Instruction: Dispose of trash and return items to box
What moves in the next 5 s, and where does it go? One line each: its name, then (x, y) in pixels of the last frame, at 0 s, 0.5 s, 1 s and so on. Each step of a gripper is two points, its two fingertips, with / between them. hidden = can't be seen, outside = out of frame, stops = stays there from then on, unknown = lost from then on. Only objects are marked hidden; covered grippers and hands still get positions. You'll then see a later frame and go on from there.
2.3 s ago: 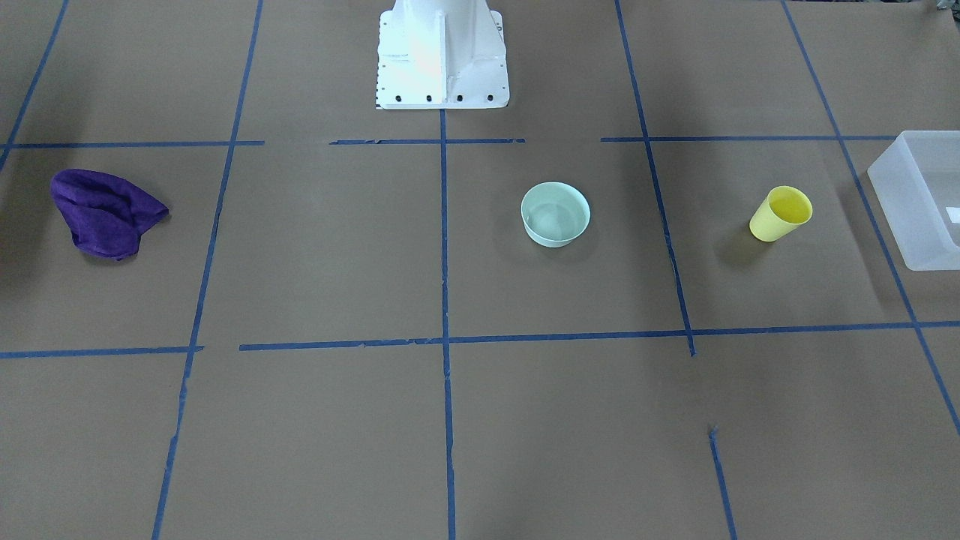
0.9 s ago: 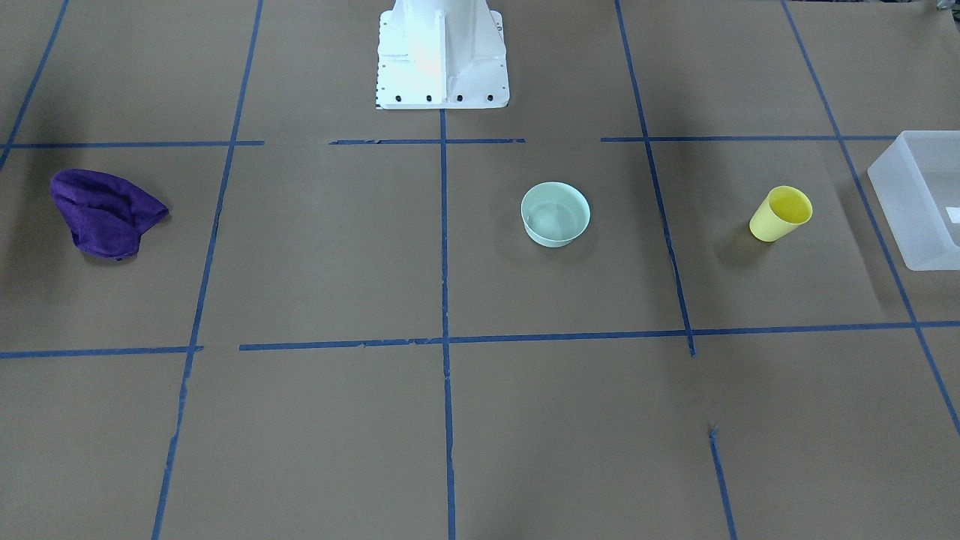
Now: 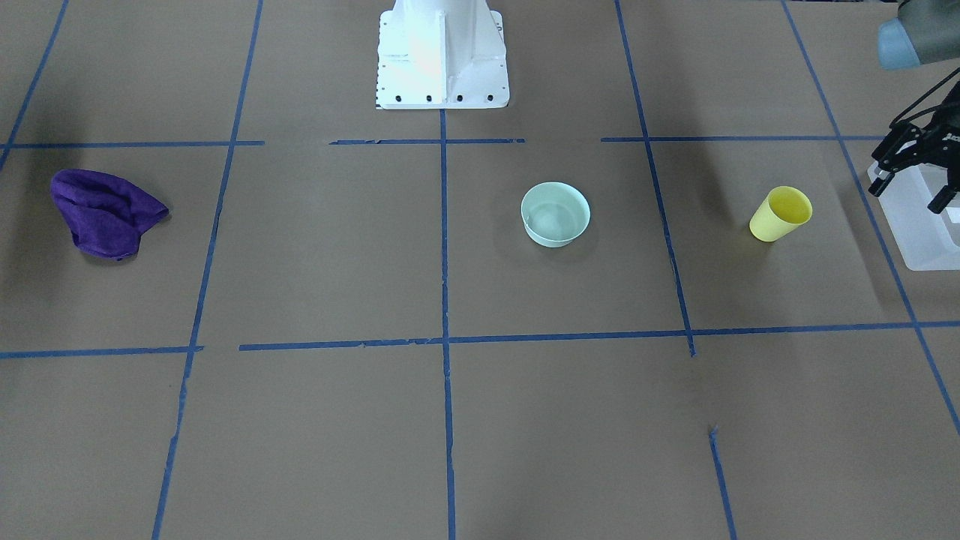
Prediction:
yellow cup: (780, 213) (780, 213) (781, 213) (782, 214) (818, 200) (895, 173) (957, 176) (958, 183) (947, 179) (935, 175) (926, 173)
right gripper: (874, 192)/(934, 210) (833, 205)/(878, 216) (808, 213)/(838, 218) (810, 212)/(825, 216) (848, 197)/(855, 201) (917, 171)/(924, 175) outside outside outside outside (942, 160)/(948, 164)

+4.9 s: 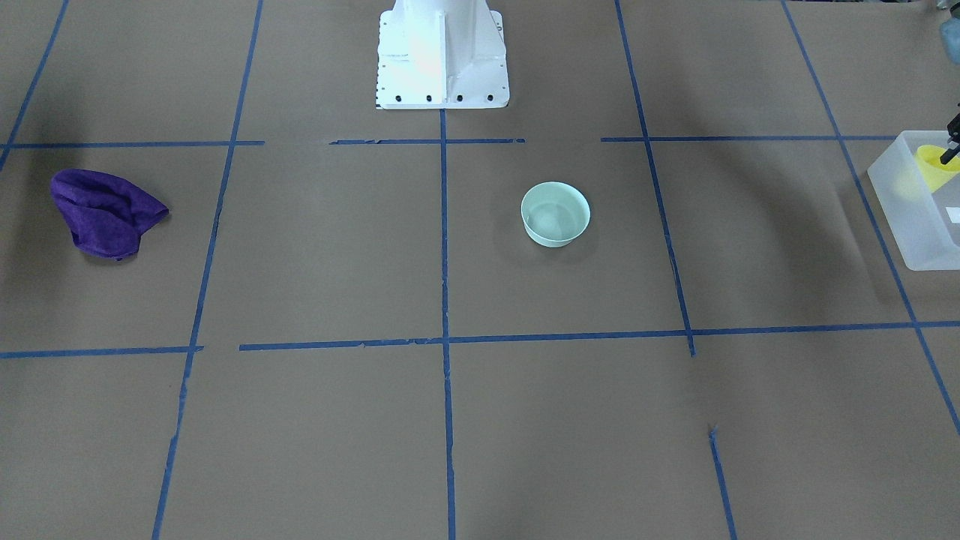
purple cloth: (105, 213) (105, 213) (106, 214) (106, 215) (99, 217) (63, 219) (27, 222) (9, 224) hidden hidden hidden

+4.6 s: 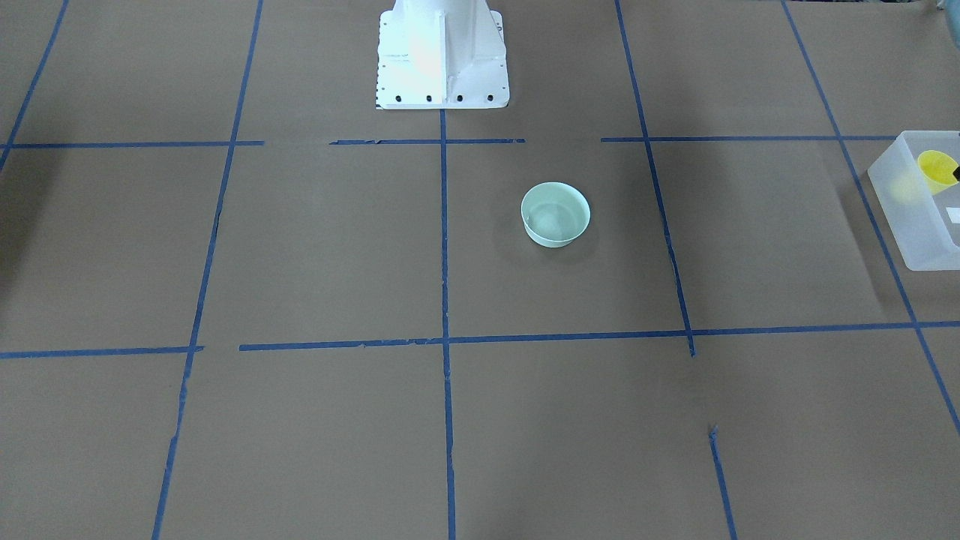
pale green bowl: (555, 214) (555, 214) (555, 214) (555, 214) (555, 214) (553, 211) (591, 203) (720, 196) (797, 192) hidden hidden
right gripper: outside outside outside (592, 214)/(622, 208) (571, 207)/(598, 201) (565, 202)/(582, 197) (618, 200)/(623, 198) (755, 198)/(762, 196) (835, 197)/(843, 195) outside outside

